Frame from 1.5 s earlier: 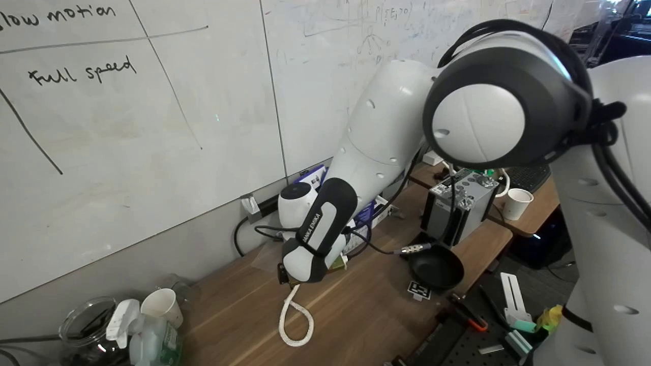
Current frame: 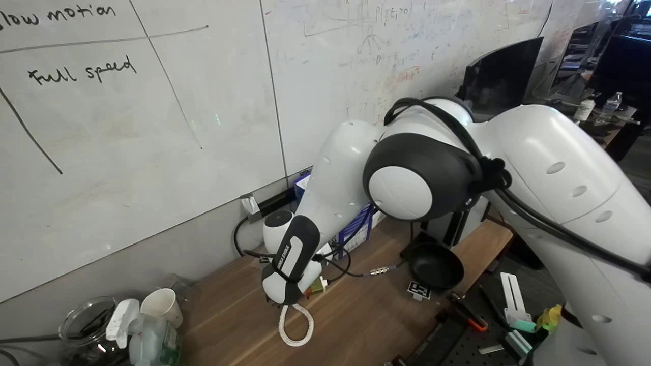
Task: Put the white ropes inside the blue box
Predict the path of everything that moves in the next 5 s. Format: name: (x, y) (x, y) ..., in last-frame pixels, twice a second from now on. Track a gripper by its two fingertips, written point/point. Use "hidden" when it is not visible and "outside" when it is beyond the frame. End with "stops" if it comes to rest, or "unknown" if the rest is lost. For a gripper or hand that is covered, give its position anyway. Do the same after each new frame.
white rope: (295, 317) (295, 317) (296, 317) (299, 315) (305, 302) (312, 261) (321, 213) (331, 176) (343, 164) (343, 171) (342, 177)
gripper: (307, 296)/(280, 304) (306, 295)/(280, 304) (304, 297)/(283, 304) (297, 298)/(291, 300) (299, 290)/(296, 291) (307, 241)/(304, 241) (319, 186)/(315, 187) (326, 150)/(323, 150) (338, 137)/(334, 138) (340, 144)/(336, 144) (338, 159)/(335, 160)

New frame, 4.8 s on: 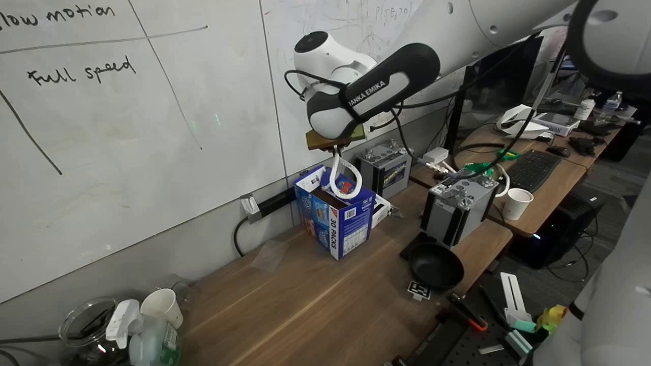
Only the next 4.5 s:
gripper: (339, 154)/(336, 154) (338, 162)/(335, 163) (337, 158)/(334, 159) (336, 167)/(333, 168) (332, 178)/(329, 178) (336, 184)/(323, 187) (353, 182)/(329, 191) (376, 190)/(349, 201) (414, 181)/(384, 195) (474, 182)/(441, 199)

